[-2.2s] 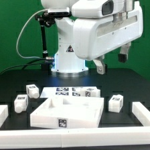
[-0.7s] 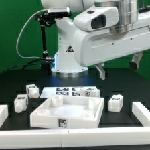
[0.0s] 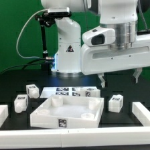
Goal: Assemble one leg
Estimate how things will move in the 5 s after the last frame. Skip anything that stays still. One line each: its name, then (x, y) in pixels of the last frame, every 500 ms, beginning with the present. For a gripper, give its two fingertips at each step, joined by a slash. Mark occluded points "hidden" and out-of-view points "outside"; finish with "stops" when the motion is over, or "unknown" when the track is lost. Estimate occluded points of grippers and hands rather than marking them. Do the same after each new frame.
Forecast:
white table leg with marker tags: (116, 103) (116, 103) (116, 103) (119, 102) (120, 98) (120, 95) stops
gripper: (108, 86)/(132, 83) (105, 91)/(128, 90) (111, 103)/(133, 103) (117, 103)/(127, 103) (117, 93)/(127, 93) (117, 95)/(126, 95) (103, 86)/(123, 85) (90, 76)/(111, 74) (66, 81)/(89, 78) (54, 89)/(78, 86) (33, 97)/(57, 95)

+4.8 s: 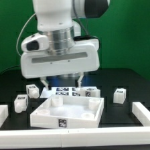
white square tabletop: (69, 111) (69, 111) (70, 111) (85, 112) (109, 118) stops
gripper: (48, 90)/(71, 88) (36, 105)/(59, 103) (43, 110)/(57, 109) (54, 111)/(56, 111) (76, 120)/(78, 120) (75, 120)/(79, 120) (83, 103)/(107, 102) (89, 93)/(114, 92) (104, 80)/(127, 82) (106, 84)/(128, 87) (109, 85)/(131, 88)

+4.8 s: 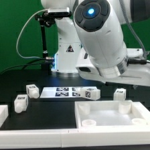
white table leg with marker tags: (120, 96) (120, 96) (120, 96) (120, 96) (116, 88) (112, 80) (115, 76) (121, 77) (128, 81) (136, 87) (136, 93)
gripper: (110, 85)/(132, 87) (105, 88)/(126, 91) (104, 91)/(125, 94) (112, 95)/(132, 99) (114, 93)/(123, 95) (108, 78)/(118, 78) (104, 83)/(115, 82) (113, 74)/(126, 73) (124, 74)/(138, 73) (129, 77)/(142, 75) (133, 83)/(146, 81)

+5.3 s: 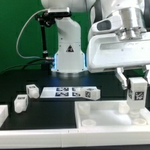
white table leg with marker tags: (137, 96) (140, 102) (147, 102) (143, 101) (141, 102) (140, 106) (140, 106) (140, 106) (141, 106) (141, 106) (139, 106)
gripper: (131, 88)/(144, 86) (135, 93)/(148, 92) (142, 93)/outside (137, 91)/outside (136, 93)/(148, 91) (135, 98)/(147, 97) (133, 98)/(148, 97) (127, 99)/outside (128, 100)/outside (135, 100)/(149, 99) (134, 99)/(147, 100)

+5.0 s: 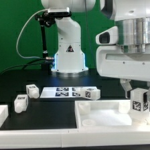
gripper: (134, 99)/(147, 100) (134, 98)/(143, 101) (124, 98)/outside (128, 101)/outside (134, 100)/(149, 99) (132, 100)/(146, 101) (136, 98)/(143, 101) (131, 96)/(149, 103) (132, 97)/outside (123, 101)/outside (131, 100)/(145, 100)

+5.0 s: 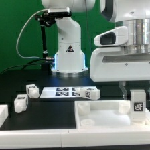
gripper: (131, 100)/(145, 100) (132, 100)/(145, 101) (139, 100)/(145, 103) (135, 98)/outside (129, 99)/outside (133, 105)/outside (137, 104)/(149, 106) (139, 106)/(145, 109) (141, 104)/(149, 111) (130, 104)/outside (128, 107)/outside

